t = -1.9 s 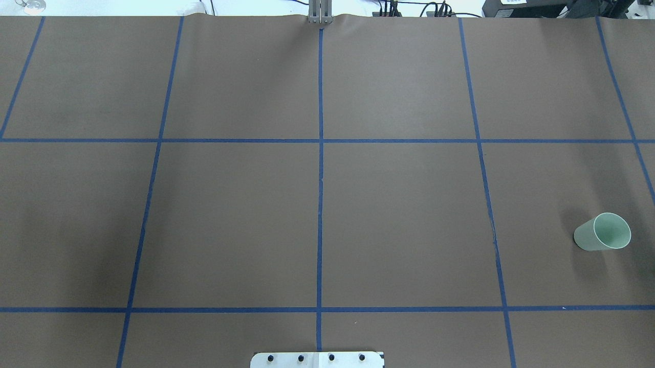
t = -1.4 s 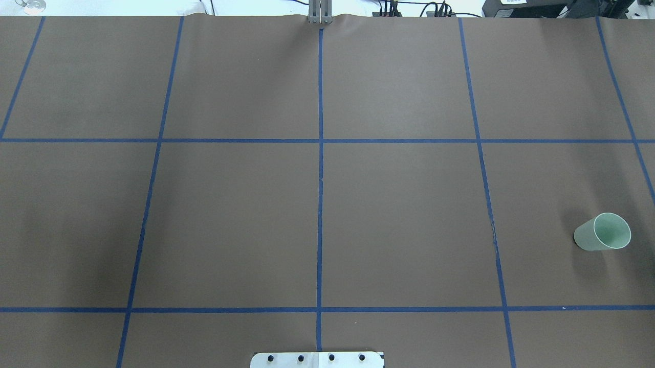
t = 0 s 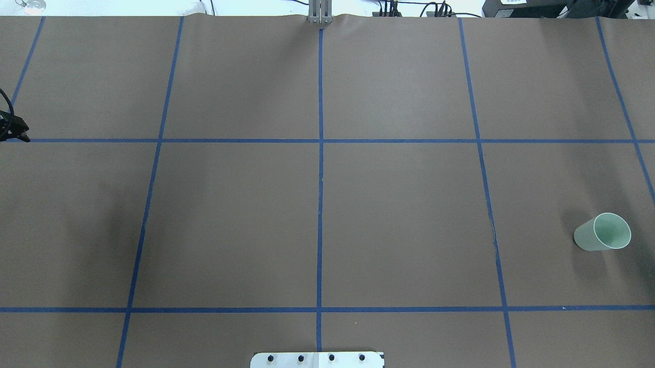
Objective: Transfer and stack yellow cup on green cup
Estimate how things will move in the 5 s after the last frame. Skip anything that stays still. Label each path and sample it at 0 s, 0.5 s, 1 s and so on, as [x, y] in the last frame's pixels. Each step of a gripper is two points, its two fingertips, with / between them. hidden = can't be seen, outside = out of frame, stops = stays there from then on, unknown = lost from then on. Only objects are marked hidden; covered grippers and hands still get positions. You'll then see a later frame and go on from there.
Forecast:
robot's left gripper: outside/[28, 141] outside/[6, 152] outside outside outside outside outside outside outside outside outside
robot's right gripper: outside outside outside [652, 128]/outside [642, 129]/outside [639, 130]/outside [637, 129]/outside [635, 128]/outside [634, 128]/outside stops

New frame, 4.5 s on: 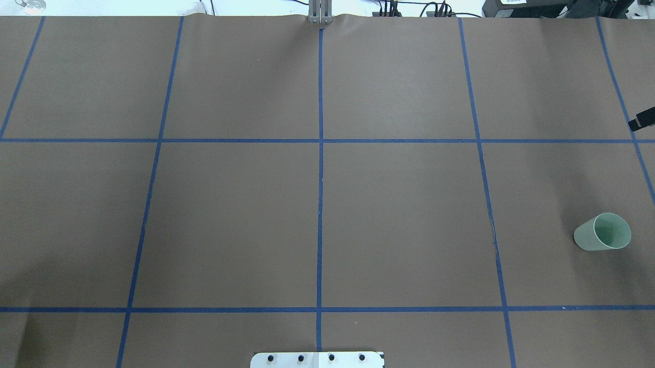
yellow cup: hidden hidden hidden hidden hidden hidden hidden hidden hidden [70, 106] [158, 100]
robot's left gripper: outside outside outside outside outside outside outside outside outside [28, 141]/[57, 128] [152, 87]/[181, 82]

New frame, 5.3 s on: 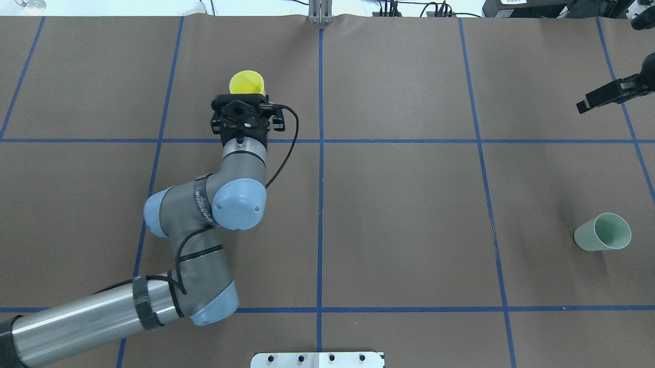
yellow cup: [248, 93] [283, 97] [316, 101] [322, 102] [312, 113] [308, 118] stops
robot's left gripper: [241, 99]/[269, 99] [301, 101]/[327, 110] [309, 103]/[334, 113] [316, 100]/[338, 117] [306, 110]/[324, 131] stops
robot's right gripper: [579, 109]/[614, 100] [496, 97]/[530, 90] [454, 96]/[490, 91] [424, 95]/[460, 89] [393, 90]/[430, 86] [349, 90]/[388, 88] [326, 98]/[362, 96] [317, 101]/[350, 99] [315, 111]/[342, 108] [319, 114]/[333, 112] [324, 114]/[328, 113]

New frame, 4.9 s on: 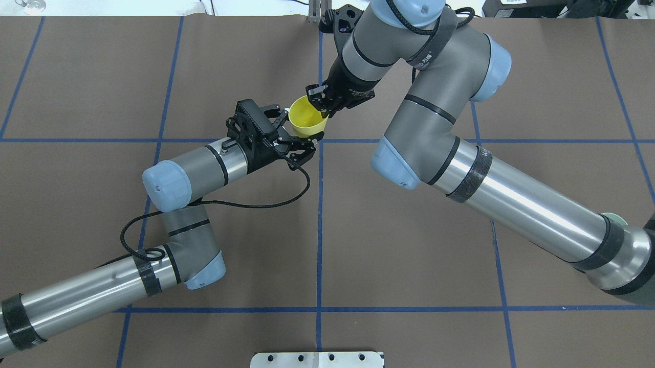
yellow cup: [308, 118] [310, 117] [317, 116] [402, 99] [510, 125] [586, 164] [632, 192] [634, 201] [636, 211] [632, 217] [630, 219]
robot's left gripper: [305, 112]/[323, 134] [299, 109]/[324, 139] [293, 111]/[318, 141] [270, 117]/[295, 146] [232, 103]/[260, 117] [167, 58]/[197, 65] [108, 25]/[142, 35] [96, 19]/[130, 30] stops
robot's right gripper: [324, 113]/[328, 113] [325, 113]/[327, 113] [333, 112]/[334, 112] [414, 94]/[416, 94] [533, 121]/[534, 122] [624, 165]/[626, 166] outside outside outside [654, 215]/outside [653, 217]/[654, 217]

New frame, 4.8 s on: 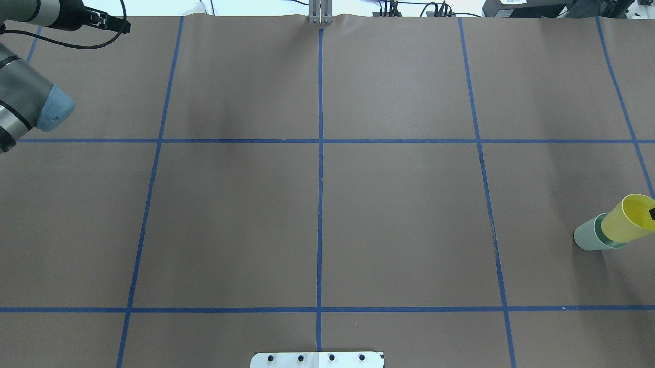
yellow cup: [630, 219] [630, 220] [614, 228] stops
robot's left gripper: [96, 17]/[131, 29] [96, 17]/[131, 28] [95, 16]/[130, 28] [87, 14]/[122, 26] [40, 19]/[77, 33] outside/[12, 53] outside outside outside stops
robot's right gripper: [653, 216]/[654, 216] [653, 218]/[654, 218] [647, 219]/[653, 219] [635, 214]/outside [634, 160]/outside [643, 117]/outside [651, 116]/outside outside outside outside outside

